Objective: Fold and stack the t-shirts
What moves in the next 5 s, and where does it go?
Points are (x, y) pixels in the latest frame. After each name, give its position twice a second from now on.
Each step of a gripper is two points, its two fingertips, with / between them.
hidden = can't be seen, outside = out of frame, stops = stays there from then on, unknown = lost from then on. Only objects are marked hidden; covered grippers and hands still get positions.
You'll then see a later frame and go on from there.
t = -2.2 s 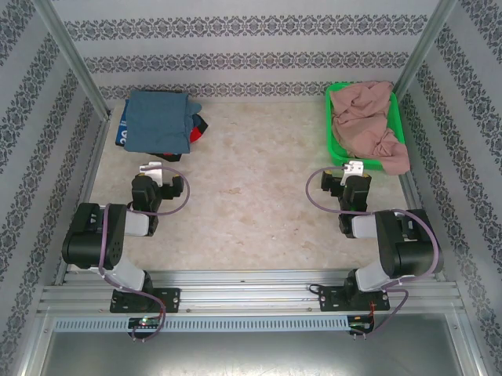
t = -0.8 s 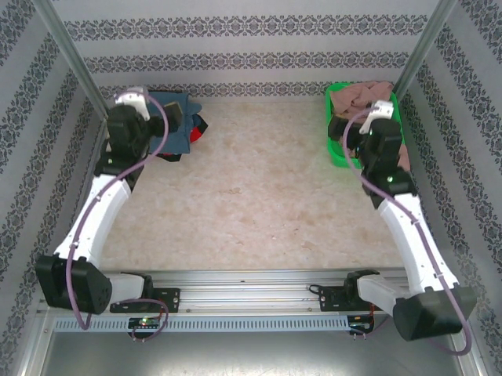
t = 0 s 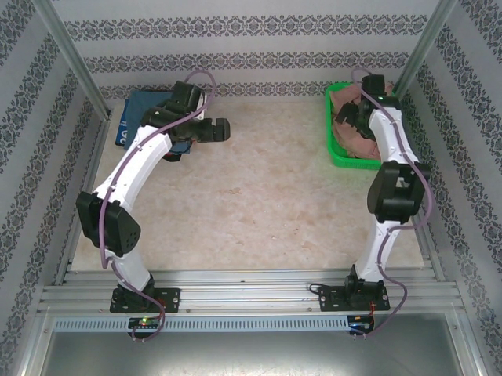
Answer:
pink t-shirt: (366, 125) (366, 125) (366, 125) (347, 83) (297, 96) (246, 175) stops
robot's left gripper: (196, 134)/(224, 133) (189, 141)/(218, 140) (187, 143)/(215, 141) (173, 143)/(200, 139) (123, 81)/(154, 70) (162, 140)/(190, 134) (214, 162)/(239, 170) (268, 202)/(286, 213) (274, 222)/(294, 218) (276, 226)/(291, 217) (289, 208)/(290, 207)
robot's right gripper: (344, 120)/(368, 133) (342, 128)/(360, 138) (352, 143)/(358, 146) (360, 76)/(361, 76) (297, 7)/(297, 7) (261, 162)/(265, 164) (286, 144)/(303, 155) (311, 179)/(332, 195) (313, 177)/(333, 191) stops

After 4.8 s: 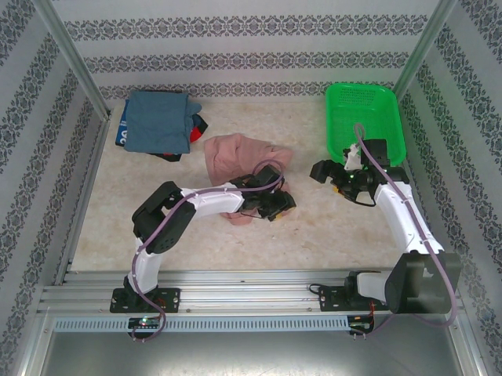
pink t-shirt: (248, 175) (248, 174) (243, 173) (237, 172) (232, 171) (230, 170) (229, 169) (235, 165) (219, 164) (187, 182) (175, 196)
robot's left gripper: (283, 214)/(292, 207) (289, 204)/(289, 204) (312, 108)/(312, 108) (215, 91)/(215, 91) (199, 113)/(199, 113) (192, 105)/(192, 105) (187, 104)/(188, 104) (192, 99)/(193, 99) (177, 77)/(177, 77) (113, 132)/(113, 132) (127, 150)/(127, 150)
robot's right gripper: (312, 175)/(333, 188) (311, 183)/(330, 196) (321, 175)/(341, 190) (308, 176)/(326, 190) (257, 201)/(277, 206) (242, 201)/(255, 201) (241, 201)/(253, 201) (270, 173)/(270, 173) (256, 139)/(257, 139) (154, 183)/(164, 185) (220, 152)/(234, 158)

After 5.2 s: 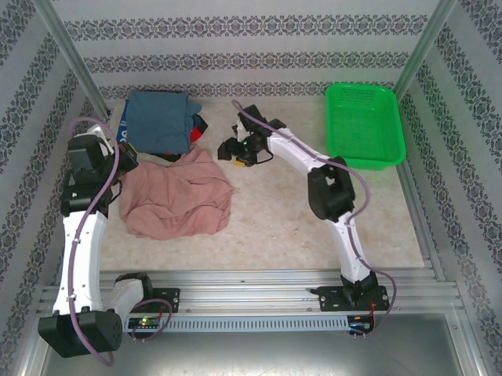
pink t-shirt: (175, 196) (175, 196) (182, 193) (213, 180) (248, 177) (255, 192) (255, 192) (255, 192) (255, 192) (256, 189) (256, 186)
robot's left gripper: (130, 149)/(130, 149) (138, 157)/(138, 157) (138, 157)/(139, 157) (147, 146)/(147, 146) (165, 183)/(166, 183) (167, 194)/(168, 194) (168, 194)/(168, 194) (168, 194)/(168, 194) (168, 195)/(168, 195) (166, 195)/(166, 195) (154, 181)/(154, 181)
robot's right gripper: (221, 159)/(234, 163) (201, 161)/(215, 163) (206, 170)/(207, 170) (251, 115)/(252, 115) (263, 222)/(276, 222) (288, 173)/(302, 178) (262, 188)/(273, 191) (263, 191)/(272, 193) (266, 186)/(268, 187) (281, 166)/(281, 166) (298, 166)/(299, 166)

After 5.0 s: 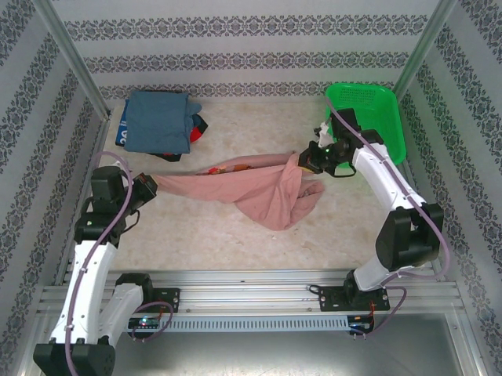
pink t-shirt: (256, 186) (253, 189) (250, 191) (249, 192) (249, 192) (251, 193) (253, 196) (253, 202) stops
robot's left gripper: (153, 181)/(153, 181) (146, 199)/(146, 198) (143, 218)/(144, 217) (145, 220)/(146, 220) (145, 220)/(146, 220) (145, 219)/(145, 219) (140, 212)/(141, 212) (147, 212)/(147, 211) (157, 211)/(157, 211) stops
robot's right gripper: (298, 166)/(299, 167) (305, 208)/(308, 209) (308, 219)/(317, 224) (294, 209)/(303, 213) (293, 213)/(300, 216) (314, 204)/(315, 204) (331, 225)/(332, 225) (331, 232)/(335, 236) (326, 233)/(332, 240) (318, 236)/(323, 243) (311, 228)/(315, 233)

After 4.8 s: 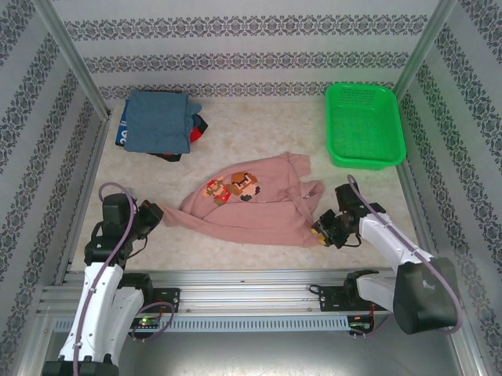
robot's right gripper: (313, 232)/(318, 238) (311, 227)/(315, 232) (314, 228)/(318, 233) (320, 228)/(324, 233) (324, 228)/(328, 233) (326, 232)/(327, 232) (329, 230)/(329, 230) (326, 230)/(331, 237) (325, 230)/(330, 236) (328, 233)/(329, 234) (330, 224)/(330, 225)

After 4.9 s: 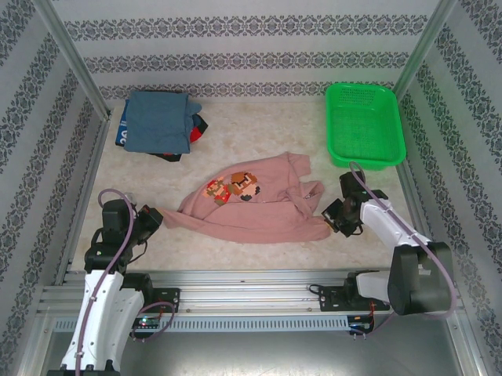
pink t-shirt: (253, 202) (244, 174) (235, 147) (226, 125) (213, 128) (201, 132) (193, 166) (233, 199) stops
robot's left gripper: (159, 214)/(160, 214) (155, 200)/(155, 200) (128, 125)/(128, 125) (89, 40)/(89, 40) (55, 20)/(56, 20) outside (38, 28)/(38, 28) (129, 104)/(129, 104) (142, 113)/(143, 113) (140, 112)/(141, 112) (141, 134)/(142, 134)
robot's right gripper: (329, 224)/(330, 225) (334, 208)/(334, 209) (355, 145)/(355, 145) (396, 46)/(396, 47) (419, 29)/(419, 30) (405, 54)/(405, 54) (379, 102)/(379, 102) (345, 149)/(345, 149) (329, 143)/(330, 143) (329, 142)/(329, 143) (329, 154)/(330, 155)

